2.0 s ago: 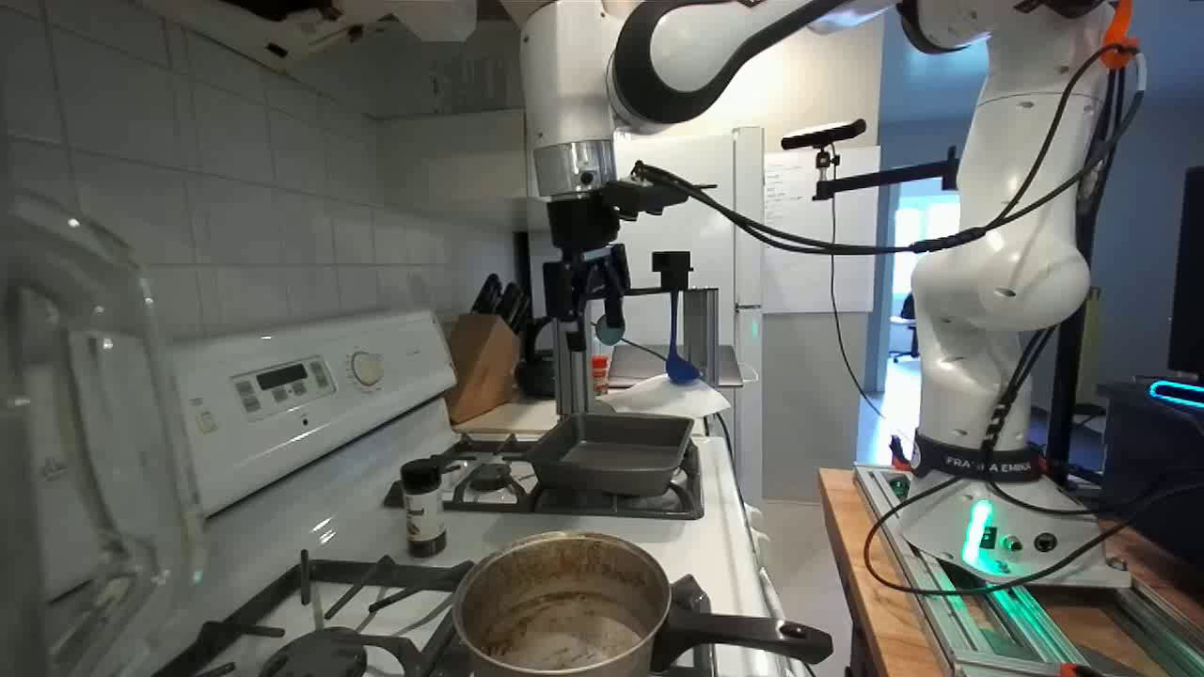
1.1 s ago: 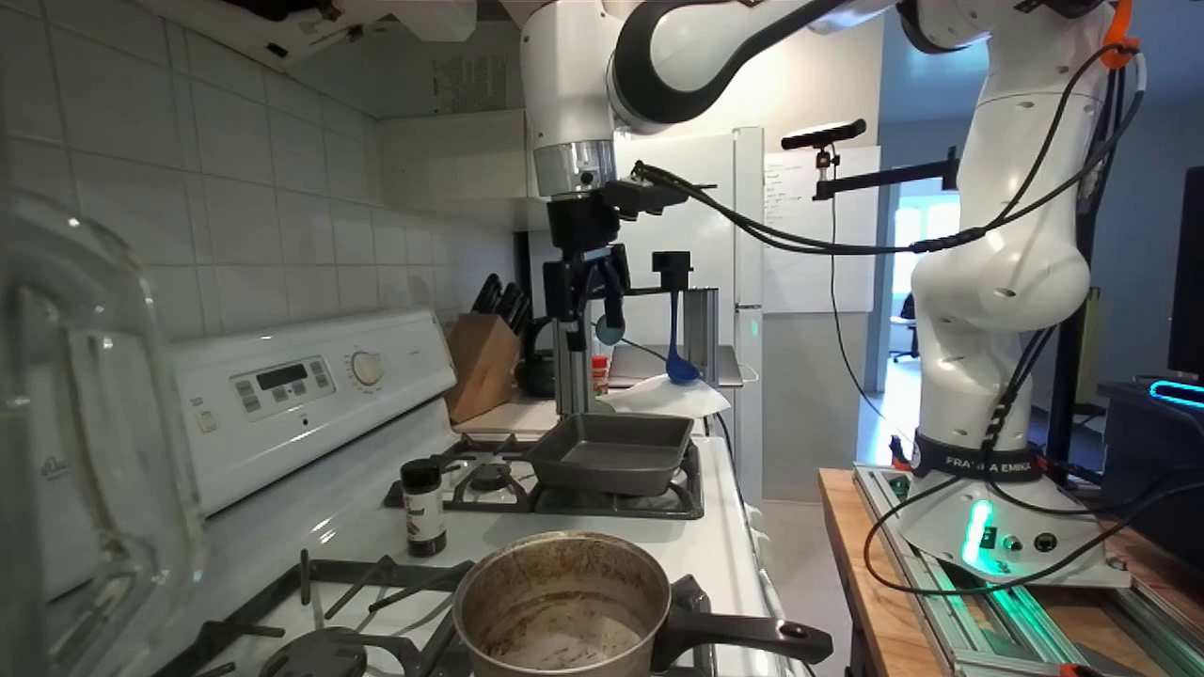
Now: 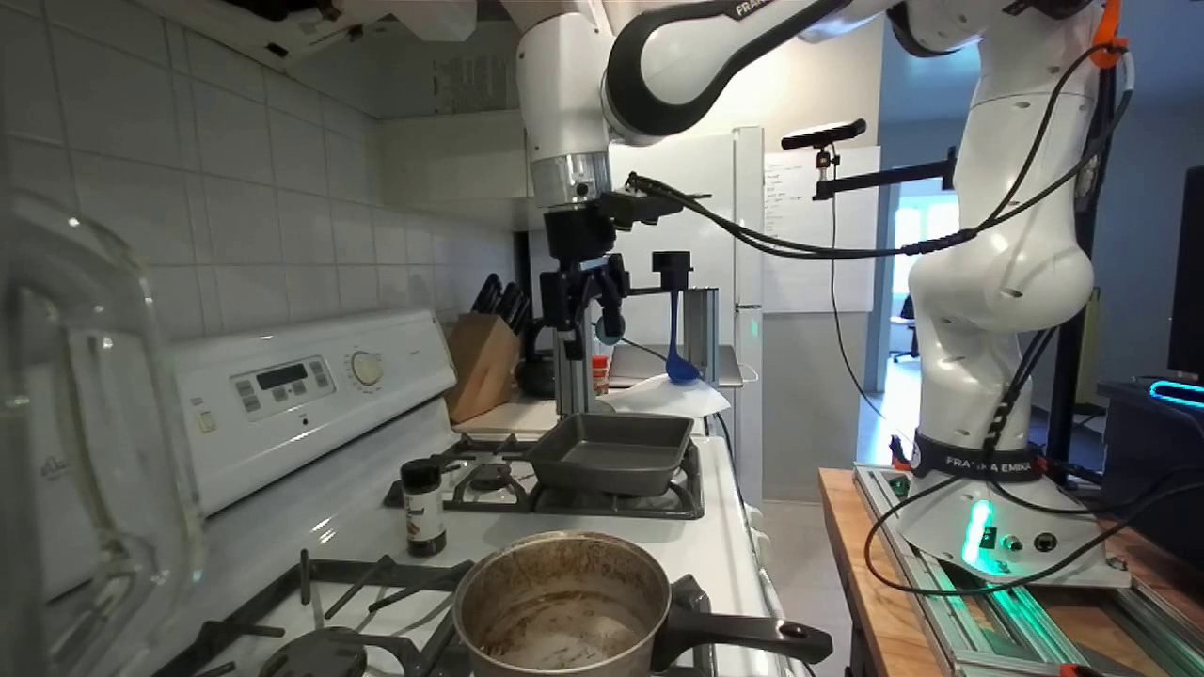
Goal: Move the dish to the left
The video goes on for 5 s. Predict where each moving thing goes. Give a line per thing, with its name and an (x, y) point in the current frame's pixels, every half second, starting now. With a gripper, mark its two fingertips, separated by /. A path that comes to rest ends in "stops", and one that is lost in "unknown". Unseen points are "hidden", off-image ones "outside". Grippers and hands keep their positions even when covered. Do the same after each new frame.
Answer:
gripper: (611, 336)/(575, 358) (599, 355)/(572, 374) (608, 353)/(596, 361) (634, 363)/(629, 366) (645, 377)/(638, 378) (646, 388)/(639, 390) (646, 409)/(638, 408) (644, 418)/(637, 415) (643, 426)/(636, 425) stops

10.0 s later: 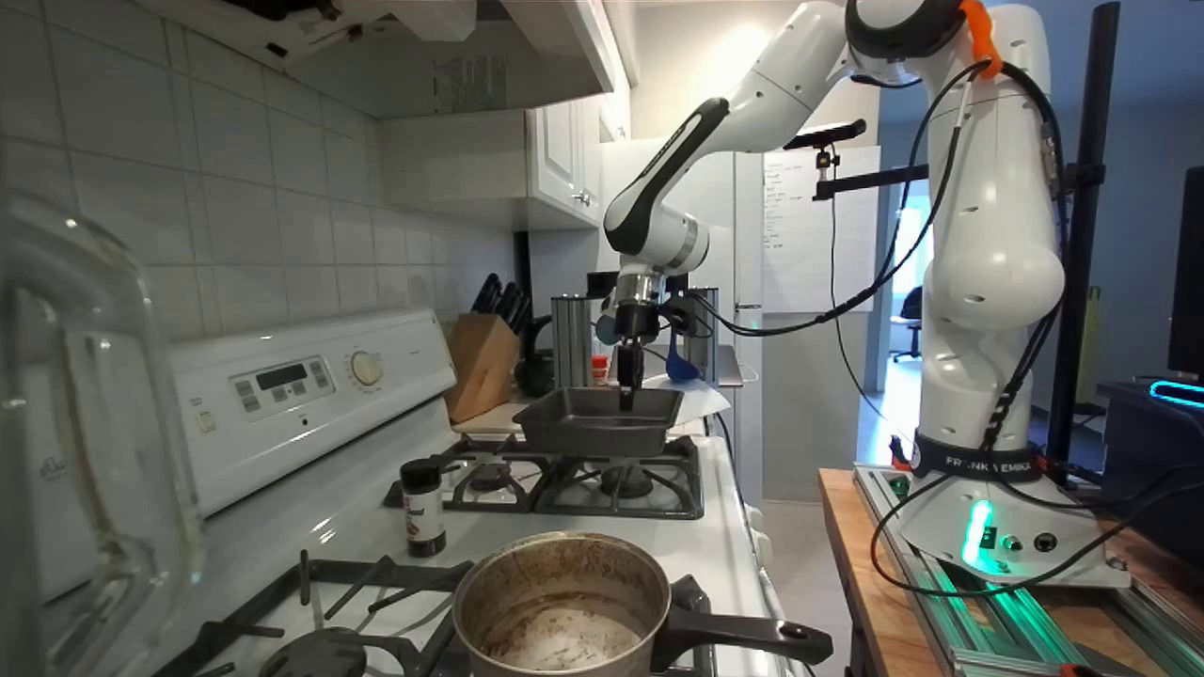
dark square baking pan: (598, 421) (586, 417) (573, 414) (550, 417) (530, 419) (521, 421) (511, 428) (506, 433) stops
gripper: (629, 412)/(628, 411) (620, 404)/(619, 403) (617, 407)/(615, 406) (597, 415)/(594, 414) (589, 421)/(585, 419) (582, 424)/(578, 422) (570, 431)/(566, 429) (570, 439)/(566, 437) stops

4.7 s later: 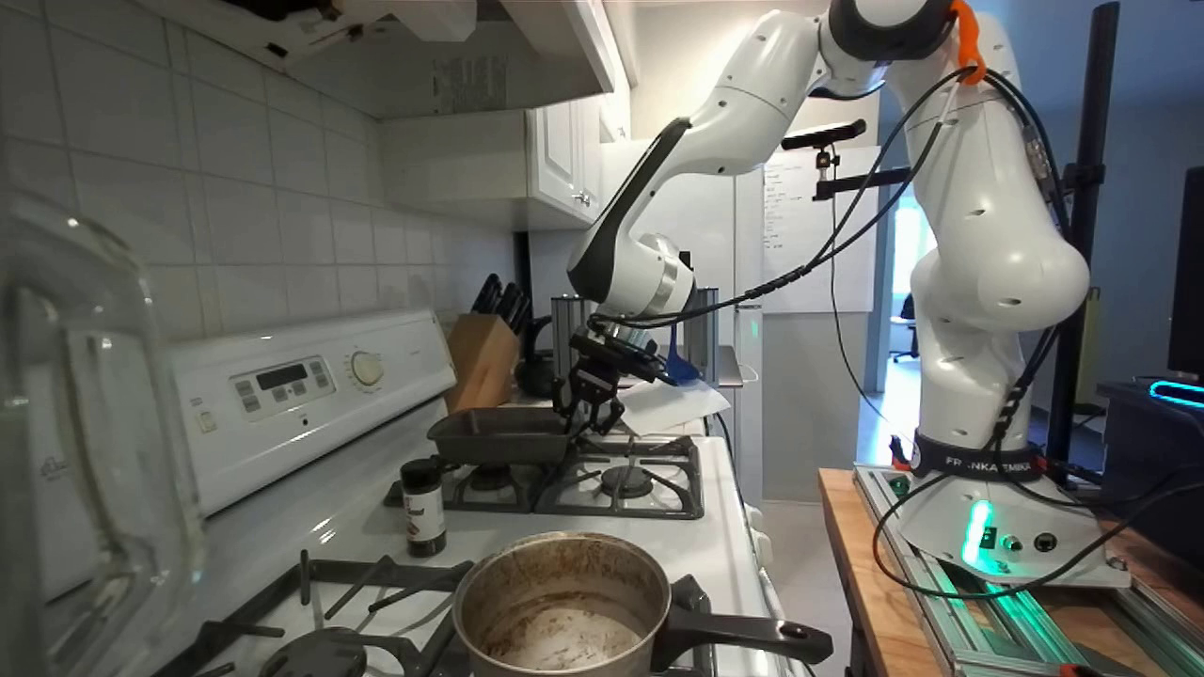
gripper: (569, 442)/(565, 440) (564, 447)/(559, 445) (561, 451)/(556, 449) (558, 452)/(553, 449) (555, 450)/(550, 448) (551, 450)/(546, 448) (562, 456)/(538, 444) (576, 455)/(528, 434) (572, 433)/(524, 409) (631, 428)/(581, 413) (670, 391)/(631, 385)

